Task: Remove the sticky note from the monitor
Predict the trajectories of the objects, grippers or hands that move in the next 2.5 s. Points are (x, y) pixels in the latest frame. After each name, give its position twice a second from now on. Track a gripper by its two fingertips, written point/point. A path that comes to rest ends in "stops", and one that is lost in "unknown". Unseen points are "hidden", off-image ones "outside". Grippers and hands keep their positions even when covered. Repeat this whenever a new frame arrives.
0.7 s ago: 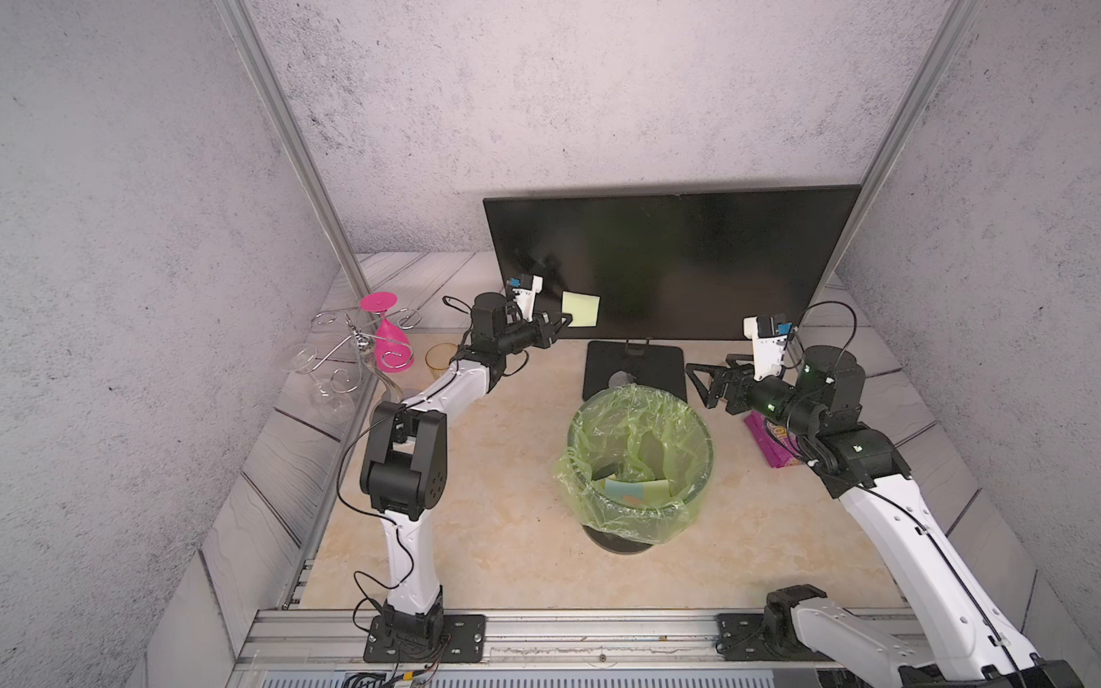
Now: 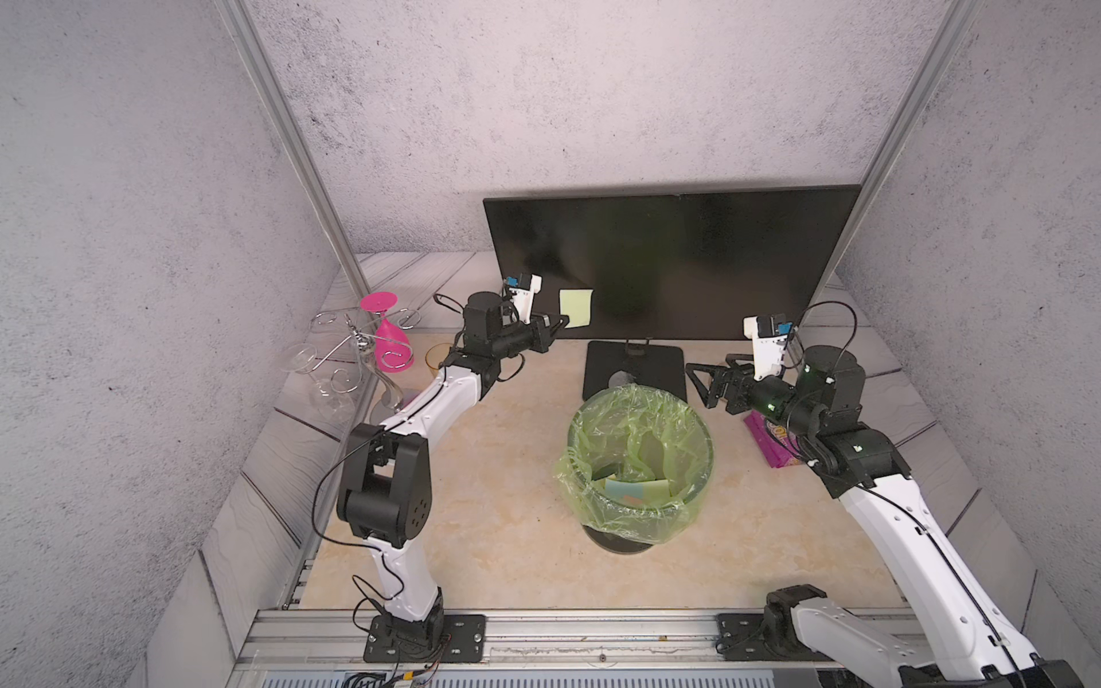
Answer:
light green sticky note: (575, 308) (611, 367) (621, 476) hidden hidden hidden
robot's left gripper: (568, 318)/(568, 318) (599, 347)/(599, 348) (607, 417)/(617, 429) (517, 344)/(555, 361) (415, 408)/(461, 401) (425, 424)/(467, 419)
robot's right gripper: (688, 366)/(727, 358) (688, 365)/(725, 357) (691, 368)/(729, 359) (697, 373)/(736, 368) (734, 397)/(783, 404) (728, 419)/(773, 425)

